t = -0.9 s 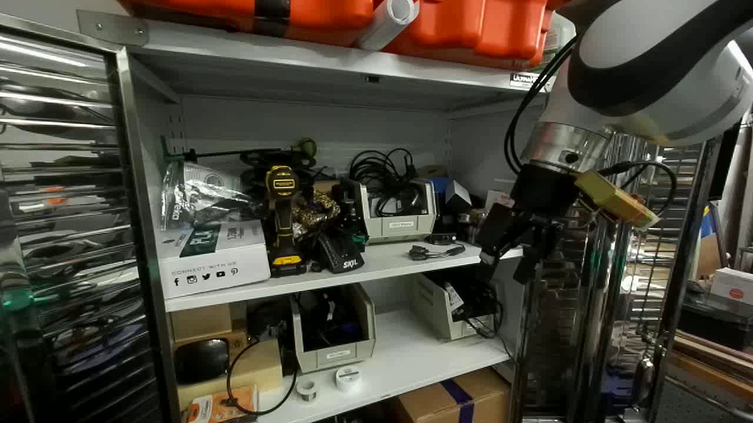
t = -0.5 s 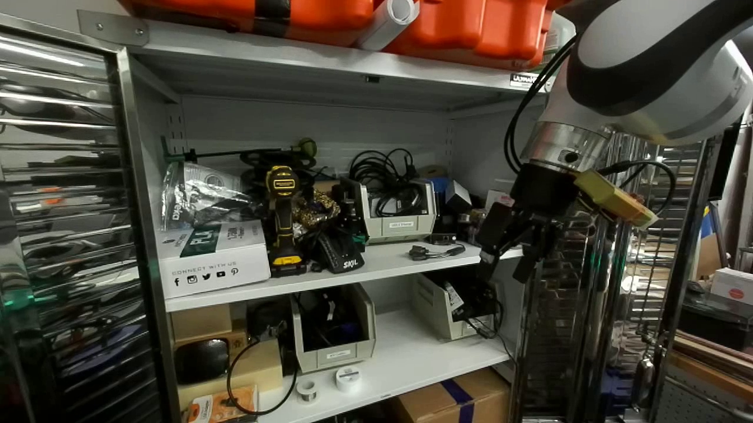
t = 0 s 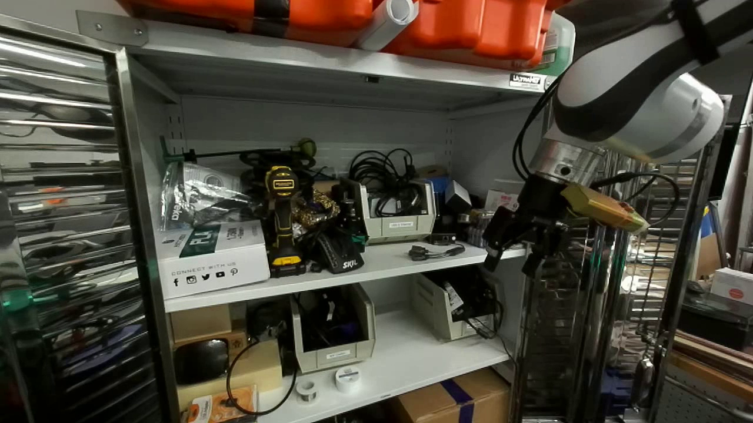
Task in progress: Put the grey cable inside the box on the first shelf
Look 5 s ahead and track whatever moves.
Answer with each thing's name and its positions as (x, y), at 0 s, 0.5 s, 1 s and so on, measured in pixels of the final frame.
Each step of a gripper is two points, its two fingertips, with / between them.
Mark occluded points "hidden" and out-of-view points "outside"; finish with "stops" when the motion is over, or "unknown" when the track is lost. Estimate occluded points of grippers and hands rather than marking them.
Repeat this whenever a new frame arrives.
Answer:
gripper: (525, 274)/(489, 270) (510, 272)/(473, 266) (495, 246)/(460, 240) (489, 242)/(455, 236) (480, 244)/(447, 237) (476, 246)/(442, 240) (469, 251)/(436, 245) (462, 252)/(440, 248) (459, 252)/(446, 250) (459, 250)/(445, 248) (467, 226)/(453, 224)

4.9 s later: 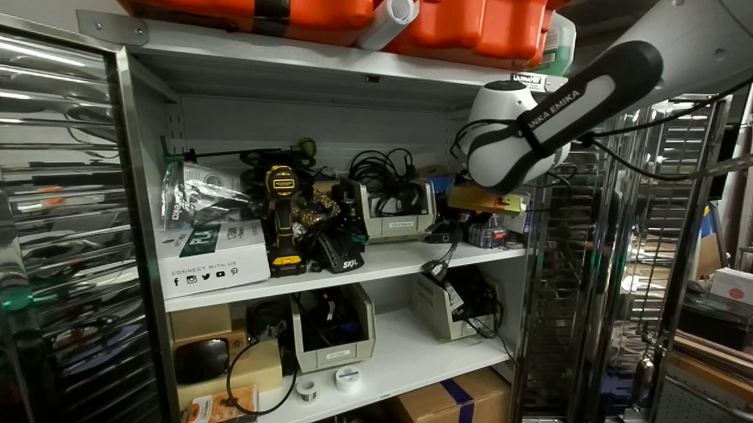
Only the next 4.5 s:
grey cable: (441, 261) (447, 231) (424, 206) (402, 203) (389, 202) (389, 204) stops
gripper: (463, 232)/(450, 230) (471, 202)/(457, 199) (449, 176)/(436, 172) (426, 162)/(413, 159) (416, 164)/(404, 163) (419, 162)/(401, 161) (423, 159)/(392, 153) (429, 171)/(397, 163) (441, 223)/(407, 216) (420, 277)/(381, 270)

